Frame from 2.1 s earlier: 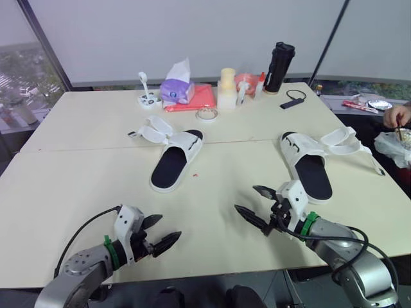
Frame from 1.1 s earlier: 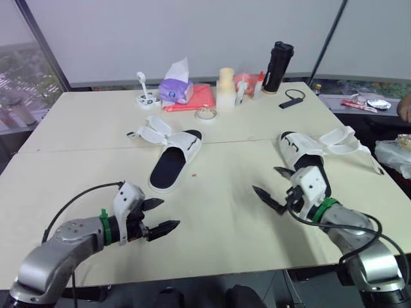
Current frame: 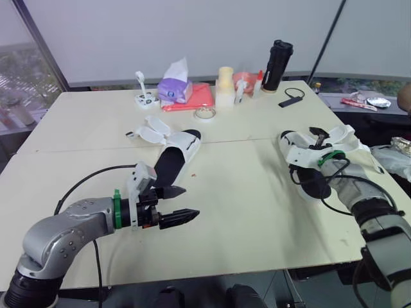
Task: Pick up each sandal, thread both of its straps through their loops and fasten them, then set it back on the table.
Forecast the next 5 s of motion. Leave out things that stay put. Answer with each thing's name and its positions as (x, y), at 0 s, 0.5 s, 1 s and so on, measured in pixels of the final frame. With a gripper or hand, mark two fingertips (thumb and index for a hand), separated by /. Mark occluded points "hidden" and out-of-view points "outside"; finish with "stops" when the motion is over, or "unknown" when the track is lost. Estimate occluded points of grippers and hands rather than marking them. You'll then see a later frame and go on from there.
white sandal with black insole: (308, 166) (308, 164) (263, 188) (253, 198) (253, 203) (255, 204) stops
white plastic bag: (393, 160) (393, 160) (389, 160) (389, 161) (393, 155) (399, 145) (402, 139) (397, 152) (394, 163) (395, 163) (395, 159)
left gripper: (187, 190)/(200, 212) (185, 193)/(199, 214) (182, 185)/(194, 206) (185, 190)/(197, 210) (194, 195)/(203, 211) (211, 202)/(214, 212) (225, 208)/(224, 212) stops
right gripper: (310, 129)/(297, 147) (304, 137)/(302, 145) (245, 173)/(248, 178) (232, 188)/(236, 191) (242, 178)/(241, 187) (262, 158)/(254, 175) (277, 142)/(264, 163) (268, 138)/(261, 149) (253, 131)/(254, 135) (241, 176)/(244, 179) (257, 193)/(260, 192)
human hand on the left: (410, 114)/(408, 113) (410, 123)/(408, 122) (408, 124)/(401, 126) (401, 131)/(394, 133) (402, 125)/(395, 126) (406, 109)/(401, 109) (409, 97)/(404, 97) (408, 110)/(402, 110) (408, 134)/(400, 133) (407, 135)/(401, 135) (410, 112)/(407, 113)

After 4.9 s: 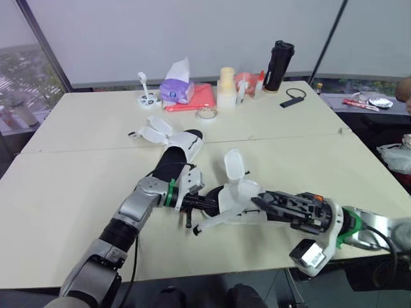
white plastic bag: (396, 158) (395, 162) (395, 166) stops
foil food container: (408, 141) (407, 146) (404, 151) stops
right gripper: (251, 199)/(258, 195) (283, 167)/(266, 180) (240, 221)/(231, 232) (217, 233)/(213, 237) (226, 228)/(224, 230) (248, 198)/(246, 200) (262, 193)/(260, 195) (260, 191)/(258, 193) (254, 188)/(251, 190) (250, 186)/(248, 187) (254, 188)/(252, 189)
human hand on the left: (410, 112)/(408, 112) (409, 114)/(403, 114) (410, 114)/(407, 114) (410, 118)/(409, 120) (409, 130)/(405, 130) (410, 139)/(404, 138) (409, 136)/(403, 135) stops

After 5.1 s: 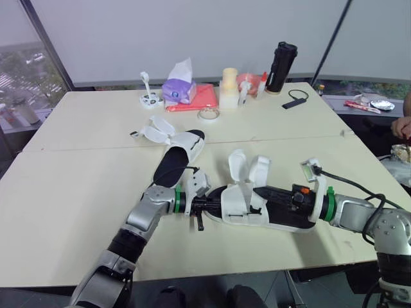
white sandal with black insole: (259, 205) (259, 205) (259, 205) (259, 205) (259, 205) (259, 205) (259, 206) (260, 208) (262, 212) (263, 214) (260, 207)
white plastic bag: (395, 167) (395, 167) (395, 167) (395, 162) (393, 157) (388, 145) (385, 126) (382, 111) (383, 111) (386, 112) (386, 118)
foil food container: (402, 153) (403, 153) (404, 151) (406, 147) (404, 141) (398, 130) (395, 115) (392, 103) (394, 102) (398, 104) (398, 111)
left gripper: (231, 203)/(231, 209) (231, 203)/(231, 209) (231, 203)/(231, 209) (231, 203)/(231, 209) (231, 203)/(231, 209) (231, 203)/(231, 209) (231, 203)/(231, 209) (231, 203)/(231, 208) (232, 203)/(231, 208) (232, 205)/(231, 210) (232, 216)/(230, 221)
right gripper: (255, 188)/(253, 189) (253, 187)/(251, 188) (252, 186)/(249, 187) (254, 185)/(252, 187) (256, 183)/(253, 184) (256, 182)/(254, 183) (256, 186)/(254, 187) (256, 190)/(254, 192) (256, 199)/(254, 201) (253, 209)/(251, 211) (253, 208)/(251, 210)
human hand on the left: (407, 137)/(400, 137) (409, 137)/(403, 135) (408, 133)/(402, 132) (410, 101)/(408, 100) (408, 105)/(405, 105) (399, 114)/(394, 117) outside outside outside (374, 97)/(365, 98) outside
human hand on the right: outside outside outside outside outside (409, 159)/(394, 163) (406, 134)/(384, 142) (404, 114)/(376, 125) (407, 114)/(380, 124) (410, 118)/(385, 125) (409, 124)/(384, 131)

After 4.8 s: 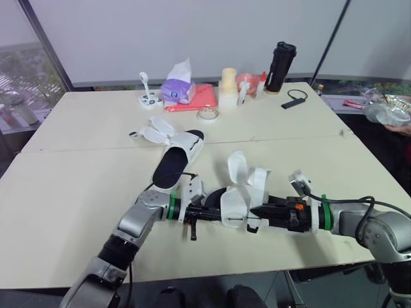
white plastic bag: (387, 113) (386, 126) (382, 128) (379, 126) (377, 126) (377, 127) (380, 128) (382, 129) (383, 130) (385, 131) (388, 132)
foil food container: (398, 105) (398, 121) (387, 118) (381, 116) (379, 117) (379, 117) (381, 117) (384, 118) (385, 119) hidden hidden
right gripper: (252, 209)/(250, 210) (256, 207)/(254, 209) (270, 213)/(266, 223) (258, 222)/(252, 231) (253, 228)/(251, 231) (259, 247)/(257, 251) (258, 226)/(256, 230) (258, 205)/(256, 209) (245, 172)/(241, 173) (239, 173)/(235, 179) (234, 175)/(228, 185)
human hand on the left: outside (405, 112)/(399, 114) (393, 103)/(385, 99) (368, 105)/(361, 104) (365, 107)/(358, 106) (364, 109)/(357, 106) (367, 109)/(361, 109) (371, 110)/(364, 111) (371, 112)/(364, 113) outside outside
human hand on the right: (410, 122)/(385, 126) (409, 128)/(383, 137) (403, 131)/(377, 142) (397, 130)/(372, 142) (397, 130)/(372, 141) (397, 130)/(371, 141) (399, 130)/(374, 142) (401, 131)/(376, 142) (401, 133)/(376, 144) outside outside

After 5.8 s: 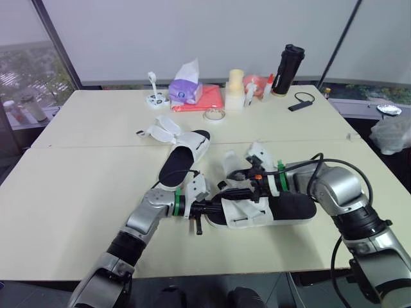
white plastic bag: (392, 134) (394, 148) (392, 155) (381, 145) (382, 144) (386, 145) (393, 158) (398, 168) hidden hidden hidden
foil lid: (389, 110) (389, 110) (389, 110) (389, 110) (387, 109) (386, 107) (398, 108) hidden hidden hidden hidden
left gripper: (231, 206)/(230, 211) (231, 206)/(230, 211) (231, 206)/(230, 211) (231, 206)/(230, 211) (231, 206)/(230, 211) (231, 205)/(230, 210) (231, 205)/(230, 210) (231, 204)/(230, 209) (230, 202)/(229, 207) (228, 200)/(228, 205) (227, 198)/(227, 203)
right gripper: (226, 177)/(218, 194) (222, 181)/(217, 190) (225, 171)/(222, 174) (241, 154)/(238, 156) (245, 159)/(242, 160) (247, 167)/(243, 169) (262, 166)/(248, 171) (265, 178)/(252, 182) (252, 173)/(243, 176) (237, 162)/(231, 165) (224, 152)/(220, 152)
human hand on the left: outside outside (382, 136)/(373, 138) (380, 117)/(372, 118) (386, 112)/(380, 114) (396, 110)/(390, 114) (396, 104)/(391, 110) (389, 140)/(379, 137) (385, 150)/(377, 148) (383, 151)/(377, 153) (383, 152)/(379, 157)
human hand on the right: outside outside (407, 145)/(410, 149) (400, 134)/(395, 138) (401, 130)/(395, 134) (405, 128)/(399, 133) outside outside outside outside (389, 153)/(386, 161)

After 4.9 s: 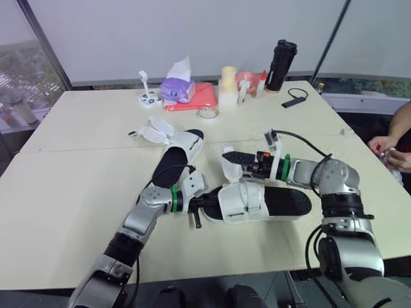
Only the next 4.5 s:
left gripper: (227, 198)/(227, 203) (227, 197)/(227, 202) (227, 198)/(227, 203) (228, 199)/(228, 204) (228, 200)/(228, 205) (227, 202)/(227, 207) (228, 203)/(228, 208) (229, 205)/(229, 210) stops
right gripper: (225, 153)/(222, 155) (222, 147)/(215, 141) (219, 153)/(216, 155) (223, 172)/(221, 177) (241, 170)/(243, 189) (276, 177)/(270, 201) (267, 209)/(263, 228) (255, 224)/(249, 237) (242, 226)/(239, 228) (235, 188)/(232, 189)
human hand on the left: (381, 152)/(378, 157) (389, 153)/(385, 157) (384, 154)/(379, 157) (387, 156)/(376, 155) (389, 156)/(373, 152) (386, 156)/(368, 149) (380, 158)/(364, 149) (378, 155)/(367, 152) (365, 140)/(358, 139) (330, 102)/(324, 101)
human hand on the right: (390, 152)/(387, 160) (386, 158)/(383, 162) (393, 154)/(387, 160) (393, 157)/(389, 163) (390, 161)/(385, 165) (387, 164)/(383, 167) (393, 175)/(392, 181) (400, 181)/(401, 187) (393, 163)/(388, 172) (373, 145)/(368, 147)

